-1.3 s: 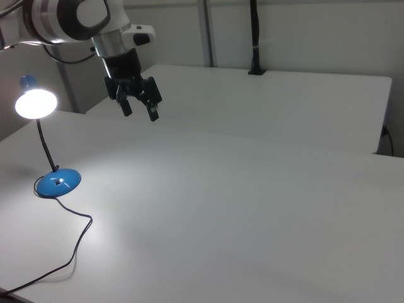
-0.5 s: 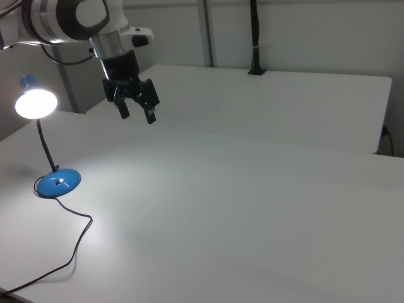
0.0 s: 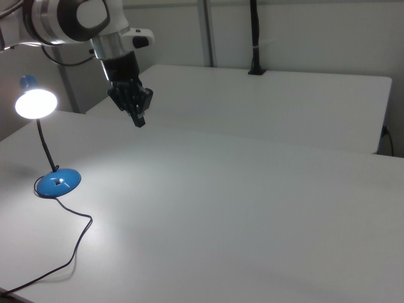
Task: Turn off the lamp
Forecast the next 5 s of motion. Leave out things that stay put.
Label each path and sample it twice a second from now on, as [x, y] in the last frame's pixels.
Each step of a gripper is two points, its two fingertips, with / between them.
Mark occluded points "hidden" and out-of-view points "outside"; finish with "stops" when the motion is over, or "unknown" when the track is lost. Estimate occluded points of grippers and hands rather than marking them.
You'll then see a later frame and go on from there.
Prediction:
gripper: [142, 126]/[139, 126] [133, 129]/[132, 129] [94, 149]/[94, 149] [71, 168]/[71, 168] [68, 173]/[68, 173] [64, 177]/[63, 177] [60, 185]/[59, 185] [58, 188]/[57, 188] [58, 182]/[58, 182] [59, 185]/[58, 186] [60, 187]/[60, 187]

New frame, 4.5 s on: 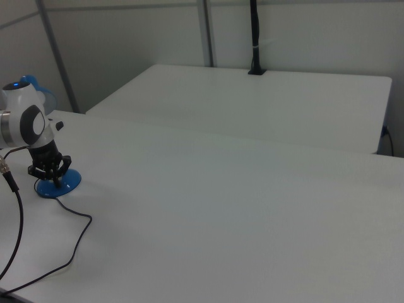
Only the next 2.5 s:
gripper: [59, 185]/[58, 186] [60, 187]/[60, 187] [102, 181]/[101, 181] [127, 151]/[126, 150] [145, 139]/[135, 138] [149, 133]/[124, 128]

